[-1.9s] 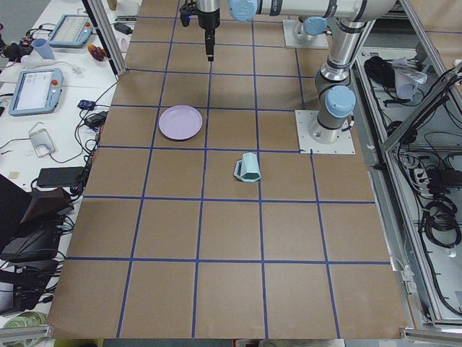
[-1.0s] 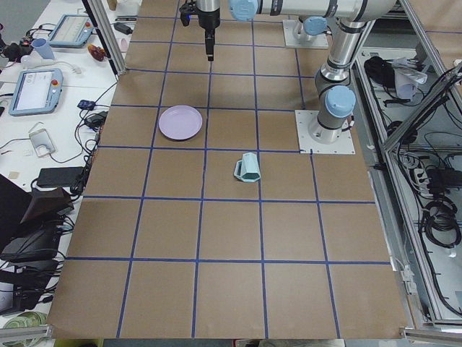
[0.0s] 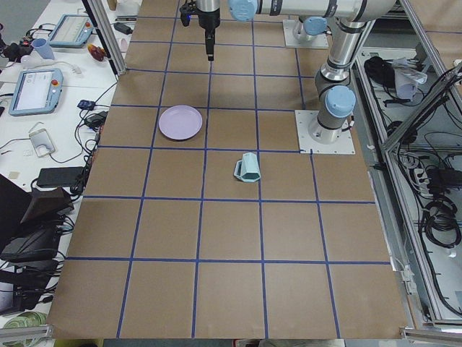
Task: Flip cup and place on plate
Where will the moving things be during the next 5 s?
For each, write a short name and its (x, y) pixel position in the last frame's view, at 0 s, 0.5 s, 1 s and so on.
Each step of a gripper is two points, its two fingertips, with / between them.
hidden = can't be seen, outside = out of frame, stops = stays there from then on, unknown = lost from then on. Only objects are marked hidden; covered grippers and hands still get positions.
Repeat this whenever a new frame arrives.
robot's left gripper: (211, 62)/(212, 48) (211, 70)/(210, 56) (209, 86)/(206, 70) (211, 108)/(206, 89) (225, 138)/(218, 117) (236, 163)/(231, 140) (242, 178)/(238, 156) (244, 180)/(240, 159) (247, 179)/(243, 158) (249, 174)/(244, 155) (247, 170)/(242, 153)

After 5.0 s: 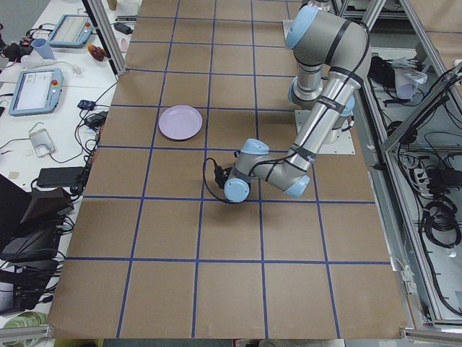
mint green faceted cup: hidden hidden (236, 168) (218, 157) (200, 145) (190, 130) (185, 112) (180, 106) (177, 108) (177, 110) (178, 113)
robot's left gripper: (246, 170)/(242, 154) (242, 164)/(241, 161) (234, 166)/(233, 163) (224, 161)/(223, 159) (202, 144)/(201, 142) (188, 117)/(188, 115) (185, 102)/(185, 100) (184, 101)/(184, 100) (180, 104)/(180, 103) stops

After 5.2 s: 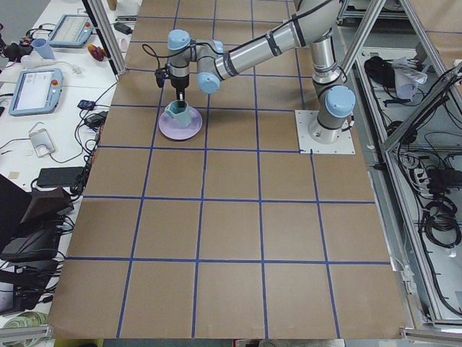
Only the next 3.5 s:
robot's left gripper: (181, 109)/(181, 108) (179, 111)/(179, 110) (180, 111)/(179, 102) (180, 100)/(179, 86) (189, 85)/(187, 71) (197, 78)/(195, 64) (202, 72)/(200, 56) (206, 75)/(204, 60)

